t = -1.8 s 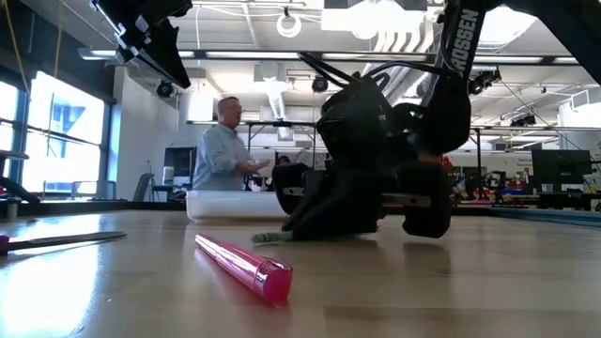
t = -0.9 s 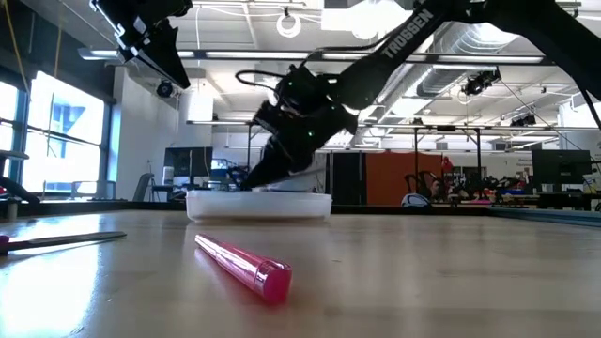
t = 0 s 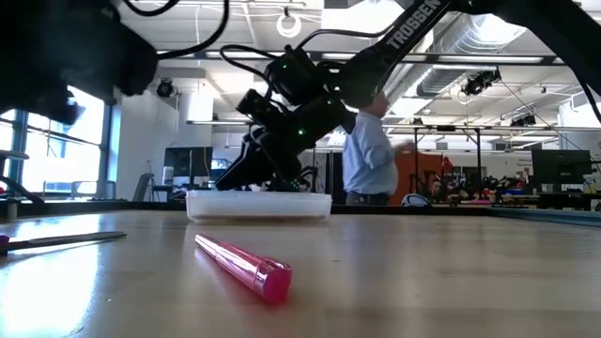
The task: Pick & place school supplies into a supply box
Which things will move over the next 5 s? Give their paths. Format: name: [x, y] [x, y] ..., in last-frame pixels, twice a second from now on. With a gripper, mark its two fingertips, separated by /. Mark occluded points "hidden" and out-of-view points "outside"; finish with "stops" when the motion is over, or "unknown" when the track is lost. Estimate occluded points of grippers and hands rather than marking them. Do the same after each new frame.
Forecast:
scissors with magenta handles: [38, 243] [38, 243] [40, 242] [46, 235] [62, 225] [160, 172] [232, 169] [235, 194] [229, 205] [233, 207] [230, 203]
translucent plastic supply box: [258, 206] [258, 206] [258, 206] [258, 206] [258, 206] [258, 206] [258, 206] [239, 206] [226, 206] stops
robot's left gripper: outside outside outside outside outside [154, 135]/[154, 136] [220, 173]/[220, 173] [220, 194]/[220, 195] [206, 188]/[203, 192] [260, 188]/[261, 190] [254, 198]/[255, 201]
robot's right gripper: [217, 186]/[217, 183] [213, 184]/[212, 181] [203, 147]/[202, 143] [229, 66]/[231, 63] outside/[270, 0] outside outside [319, 5]/[318, 6] [319, 6]/[318, 6] [331, 21]/[331, 24] [347, 34]/[345, 38]

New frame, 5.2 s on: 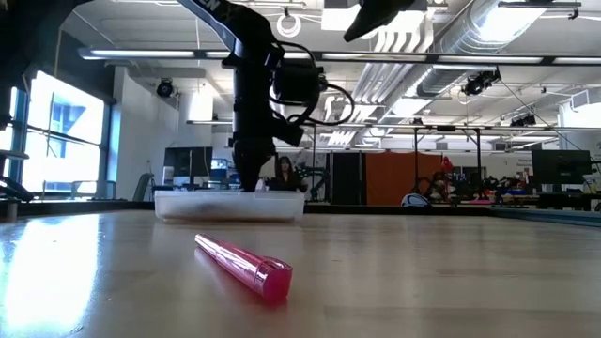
robot's left gripper: [249, 194]/[249, 197] [246, 192]/[247, 195] [252, 188]/[254, 193] [252, 192]/[253, 196] [220, 121]/[220, 122] [163, 47]/[167, 45] [125, 74]/[130, 73] [128, 78]/[134, 76] [135, 77]/[140, 75] [139, 76]/[143, 74] [146, 75]/[150, 73]
robot's right gripper: [347, 35]/[345, 38] [351, 38]/[348, 41] [351, 34]/[348, 39] [351, 35]/[348, 39] [350, 34]/[343, 41] [342, 65]/[334, 74] [293, 130]/[288, 140] [251, 149]/[253, 157] [245, 129]/[253, 141] [182, 165]/[198, 179] [185, 158]/[199, 167]

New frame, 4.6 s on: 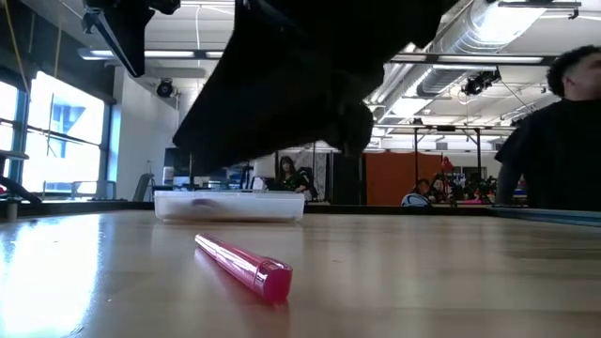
pink pen: [247, 269] [247, 269] [247, 269] [247, 269] [242, 268] [237, 268] [213, 275] [198, 279] [198, 279] [194, 279] [173, 277]
robot's left gripper: [140, 76]/[144, 74] [148, 75]/[152, 72] [149, 75]/[152, 72] [149, 75]/[152, 72] stops
robot's right gripper: [185, 148]/[200, 161] [170, 143]/[183, 152] [155, 137]/[168, 147] [201, 186]/[224, 196] [200, 219]/[226, 217] [211, 238]/[238, 232] [259, 206]/[273, 199] [228, 161]/[212, 151] [222, 163]/[170, 158] [261, 253]/[207, 234] [296, 295]/[271, 289]

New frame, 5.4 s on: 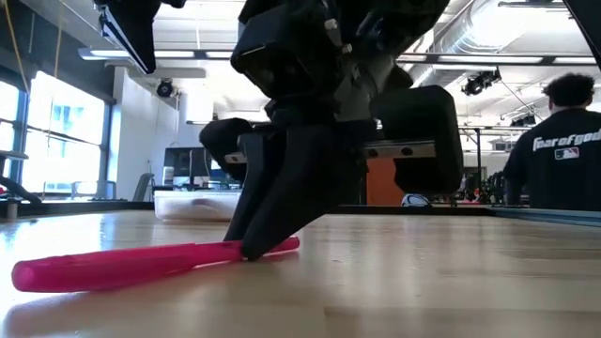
pink pen: [150, 264] [219, 176] [243, 195] hidden hidden hidden hidden hidden hidden hidden hidden
robot's left gripper: [153, 72]/[155, 69] [153, 73]/[155, 69] [155, 73]/[157, 69] [155, 73]/[157, 71] [109, 48]/[111, 45] outside [134, 41]/[125, 29] [139, 66]/[129, 57] [138, 68]/[128, 61] stops
robot's right gripper: [270, 274]/[265, 272] [245, 158]/[245, 157] [251, 179]/[251, 178] [251, 155]/[251, 147] [355, 23]/[353, 25] [437, 9]/[430, 16] [504, 5]/[490, 16] [507, 41]/[493, 51] stops

